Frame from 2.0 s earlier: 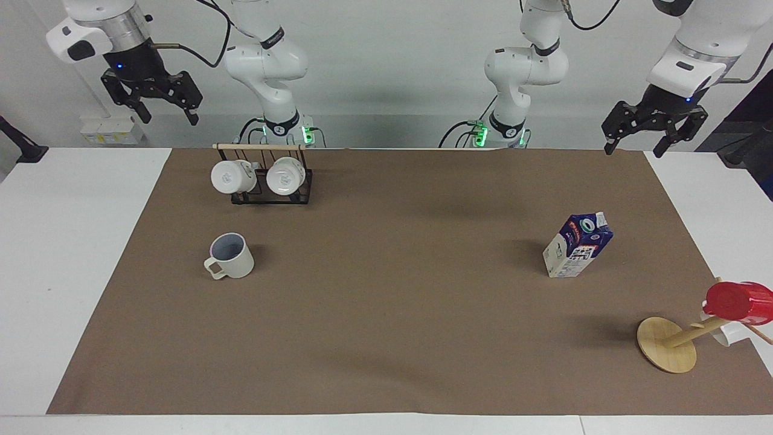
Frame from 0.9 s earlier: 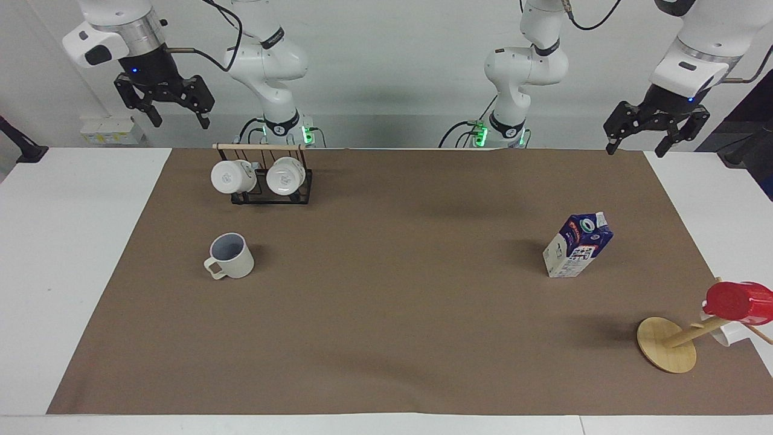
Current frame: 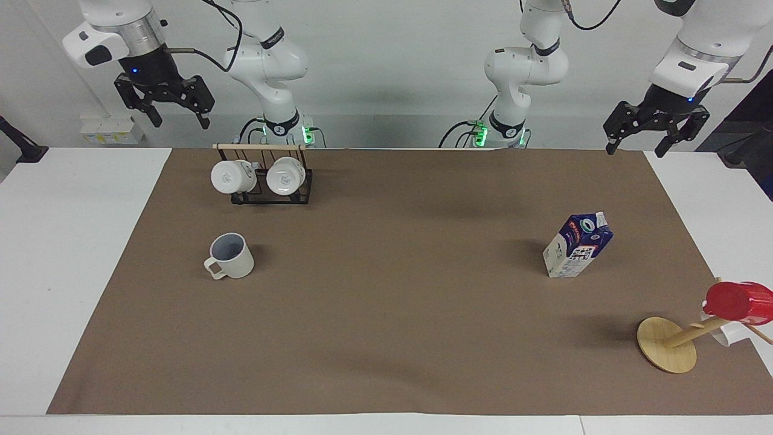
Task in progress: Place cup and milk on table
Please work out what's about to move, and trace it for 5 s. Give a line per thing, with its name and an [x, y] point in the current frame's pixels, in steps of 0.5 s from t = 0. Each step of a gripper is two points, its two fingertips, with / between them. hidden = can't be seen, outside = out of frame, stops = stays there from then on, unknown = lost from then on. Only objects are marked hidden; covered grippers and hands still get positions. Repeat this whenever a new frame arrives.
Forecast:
left gripper: [157, 126]/[205, 128] [157, 126]/[205, 128] [158, 127]/[207, 129] [159, 128]/[207, 130] [159, 128]/[207, 130] [159, 128]/[207, 130] [159, 126]/[207, 128] [169, 157]/[217, 159] [198, 205]/[242, 205] [217, 232]/[257, 231] [224, 252]/[264, 250]
right gripper: [610, 153]/[659, 156] [610, 153]/[659, 156] [609, 153]/[658, 156] [608, 153]/[657, 156] [608, 153]/[657, 156] [608, 153]/[657, 156] [606, 159]/[656, 162] [598, 192]/[646, 196] [585, 217]/[630, 220] [579, 230]/[621, 234] [573, 234]/[614, 238]

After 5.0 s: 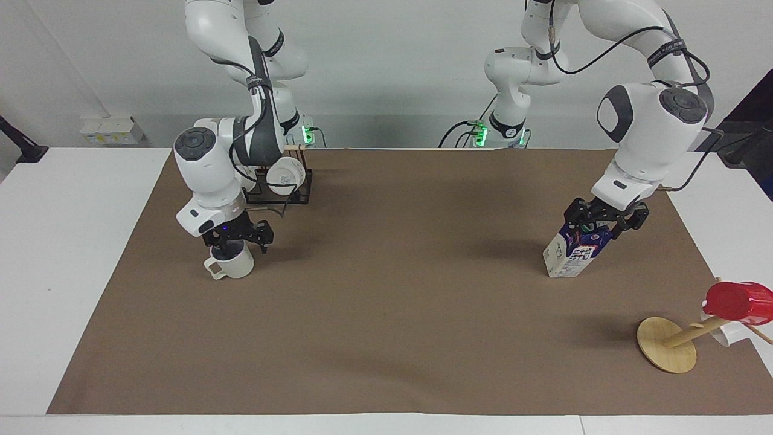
white mug with dark interior: [230, 256] [230, 256] [232, 263] [271, 254] [322, 245] [367, 243] [379, 249] stops
blue and white milk carton: [577, 245] [577, 245] [577, 245] [577, 246] [582, 244] [593, 236] [564, 229] [549, 227] [514, 222] [475, 234] [440, 246]
left gripper: [225, 253]/[265, 251] [233, 255]/[255, 255] [239, 256]/[250, 257] [281, 246]/[289, 248] [334, 238]/[341, 240] [381, 237]/[387, 240] [393, 242]/[398, 245] [395, 243]/[401, 246] [380, 243]/[412, 247] [335, 222]/[377, 227] [271, 201]/[315, 206]
right gripper: [572, 234]/[614, 238] [570, 232]/[612, 236] [569, 231]/[612, 234] [574, 232]/[608, 235] [579, 227]/[612, 229] [589, 211]/[627, 214] [559, 203]/[599, 206] [544, 202]/[581, 203] [507, 196]/[546, 197] [465, 212]/[501, 212] [428, 226]/[463, 226]

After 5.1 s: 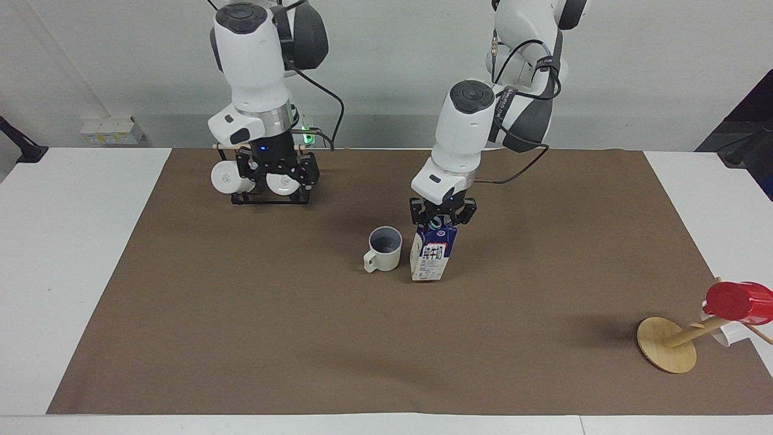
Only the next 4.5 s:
left gripper: [260, 197]/[303, 202] [200, 167]/[247, 172] [163, 158]/[208, 164] [149, 127]/[196, 132] [155, 127]/[202, 132] stops
right gripper: [422, 228]/[457, 228] [418, 231]/[453, 231] [419, 231]/[453, 231] [414, 233]/[456, 232] [447, 206]/[490, 206] [532, 189]/[577, 189] [610, 168]/[658, 169] [636, 153]/[684, 154] [631, 151]/[680, 153] [628, 150]/[677, 153]

